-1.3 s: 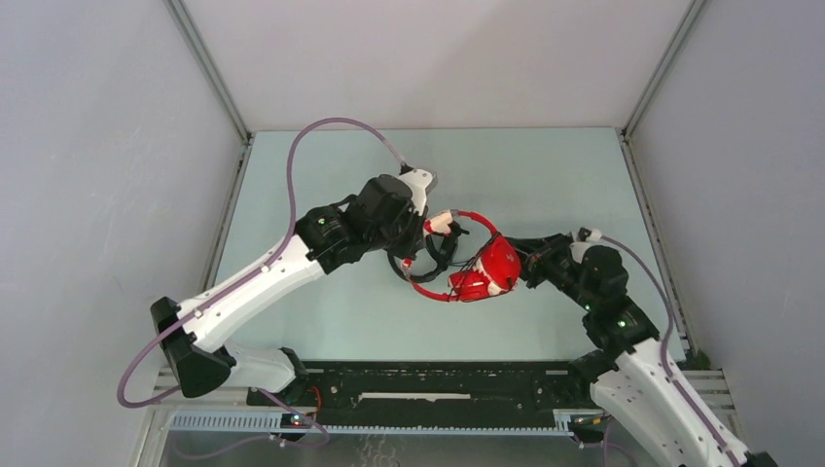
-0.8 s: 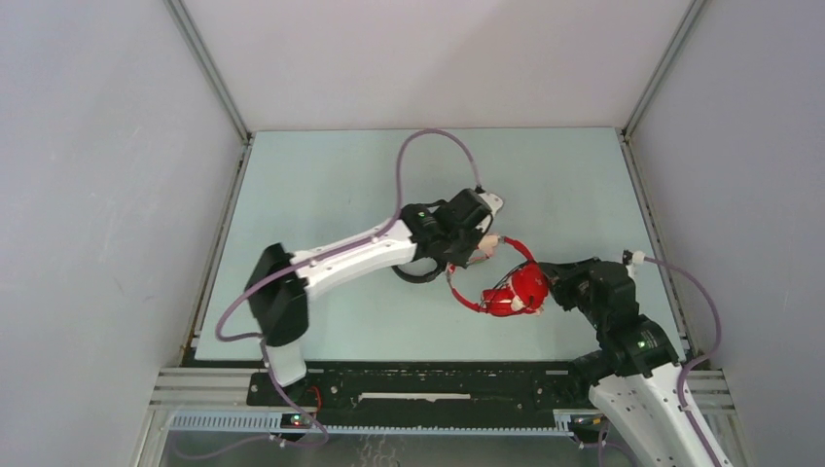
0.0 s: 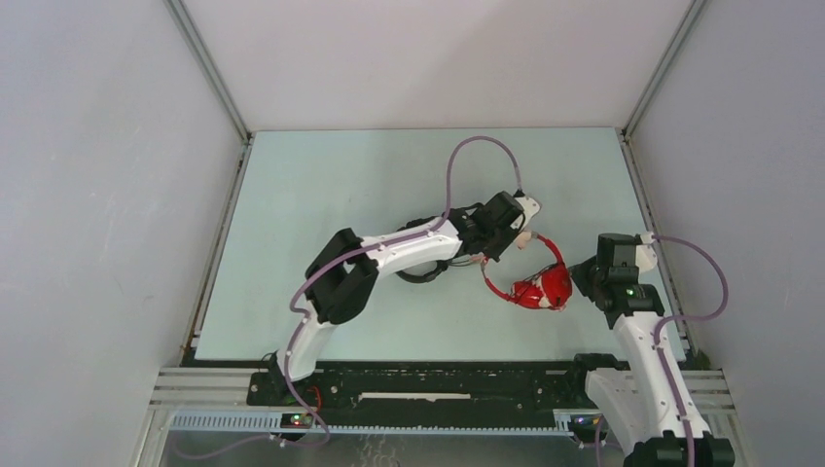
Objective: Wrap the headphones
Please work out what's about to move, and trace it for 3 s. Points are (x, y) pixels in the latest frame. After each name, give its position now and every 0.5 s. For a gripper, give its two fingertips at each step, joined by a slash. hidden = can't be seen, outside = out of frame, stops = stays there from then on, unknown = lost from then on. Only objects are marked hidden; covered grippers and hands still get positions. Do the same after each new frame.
robot's left gripper: (498, 247)/(498, 247) (503, 255)/(503, 255) (496, 254)/(502, 260) (494, 248)/(510, 264) (503, 207)/(528, 226) (408, 199)/(442, 211) (343, 257)/(377, 261)
robot's right gripper: (572, 271)/(574, 273) (574, 271)/(576, 274) (568, 267)/(577, 280) (598, 237)/(611, 258) (609, 223)/(629, 247) (609, 243)/(636, 266) (603, 254)/(633, 283)

